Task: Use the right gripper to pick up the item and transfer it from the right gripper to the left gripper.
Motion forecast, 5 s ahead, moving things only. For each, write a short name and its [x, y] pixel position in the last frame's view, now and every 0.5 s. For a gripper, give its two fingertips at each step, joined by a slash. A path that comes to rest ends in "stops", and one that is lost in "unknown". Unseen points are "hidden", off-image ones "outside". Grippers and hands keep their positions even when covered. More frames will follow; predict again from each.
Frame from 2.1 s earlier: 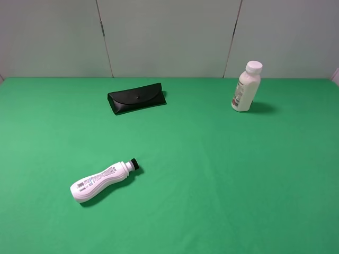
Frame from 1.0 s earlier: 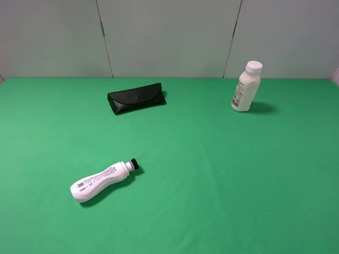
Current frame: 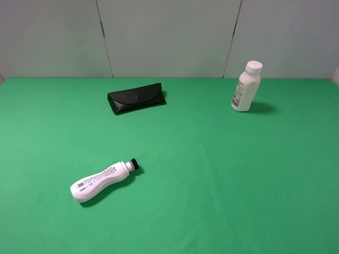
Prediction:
right gripper: outside outside [291, 63]/[338, 61] [268, 59]/[309, 58] [248, 57]/[286, 58] [241, 65]/[277, 65] [236, 72]/[270, 72] [235, 76]/[269, 76] [235, 79]/[268, 79] [233, 85]/[264, 85] [238, 87]/[260, 86]

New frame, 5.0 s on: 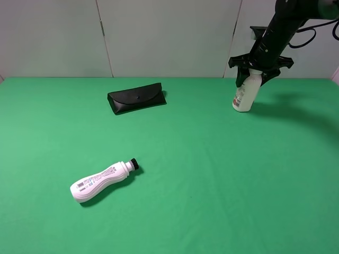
white milk bottle with white cap: [248, 89] [248, 89] [248, 88] [259, 59] [257, 61] [254, 65] [248, 67] [237, 66] [230, 65] [229, 66] [227, 67]
right gripper: [238, 87]/[260, 86] [238, 87]/[260, 86] [238, 86]/[260, 86] [248, 54]/[273, 55] [247, 53]/[270, 57] [245, 54]/[265, 61] [240, 53]/[258, 63] [230, 52]/[248, 61] [224, 51]/[241, 61] [223, 52]/[240, 62] [221, 53]/[238, 63]

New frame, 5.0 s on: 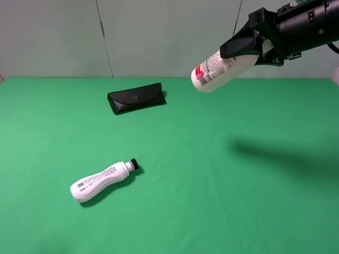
white milk bottle with white cap: [227, 67] [224, 70] [220, 65] [216, 55] [215, 49] [214, 43] [214, 44] [213, 46] [212, 47] [199, 56] [199, 56]
left gripper: outside [62, 122]/[35, 95] [96, 86]/[80, 48] [120, 62]/[107, 18] [143, 61]/[132, 14] [168, 66]/[157, 21] [191, 62]/[177, 19] [196, 63]/[181, 23] [198, 66]/[182, 30] [199, 73]/[183, 37] [205, 82]/[193, 46]
right gripper: [221, 53]/[238, 63] [218, 56]/[234, 66] [215, 50]/[230, 61] [212, 39]/[225, 51] [211, 32]/[224, 45] [211, 25]/[224, 40] [211, 27]/[224, 41] [210, 28]/[223, 42] [209, 29]/[222, 43] [197, 39]/[209, 52] [197, 39]/[209, 52]

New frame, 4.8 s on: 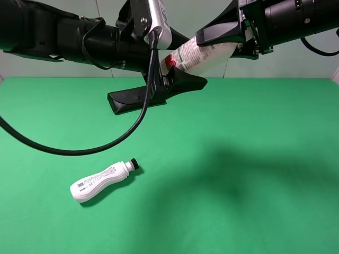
left gripper: [206, 84]/[193, 46] [204, 79]/[193, 47] [202, 75]/[193, 49] [201, 76]/[192, 50] [199, 78]/[191, 51] [199, 78]/[191, 52] stops
right gripper: [197, 39]/[209, 52] [197, 39]/[209, 52] [197, 39]/[209, 52] [195, 33]/[213, 51] [193, 28]/[216, 50] [200, 16]/[228, 37] [210, 1]/[241, 19] outside outside outside outside

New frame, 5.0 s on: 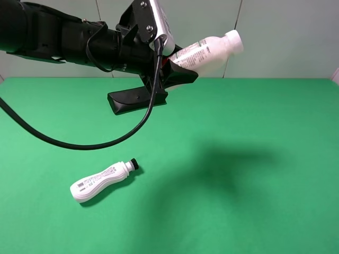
white milk bottle with white cap: [197, 59] [197, 59] [197, 59] [194, 59] [191, 60] [184, 61] [177, 63] [169, 64] [133, 72] [96, 90] [75, 105]
left gripper: [197, 78]/[190, 54] [197, 78]/[190, 54] [196, 78]/[190, 54] [194, 78]/[187, 55] [191, 77]/[184, 55] [185, 78]/[178, 57] [177, 79]/[170, 58] [169, 80]/[162, 60] [138, 80]/[127, 64] [106, 95]/[93, 79] [87, 108]/[75, 93]

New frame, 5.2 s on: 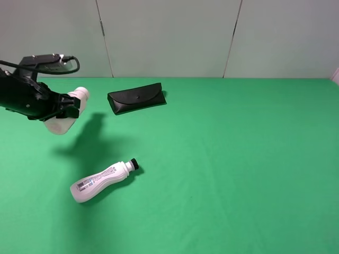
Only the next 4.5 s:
white milk bottle with white cap: [66, 112] [62, 116] [61, 116] [62, 121] stops
left gripper: [79, 113]/[68, 99] [75, 118]/[60, 108] [74, 119]/[58, 108] [75, 123]/[56, 113] [75, 100]/[58, 88] [74, 78]/[58, 63] [51, 67]/[29, 48] [17, 69]/[0, 50] outside outside

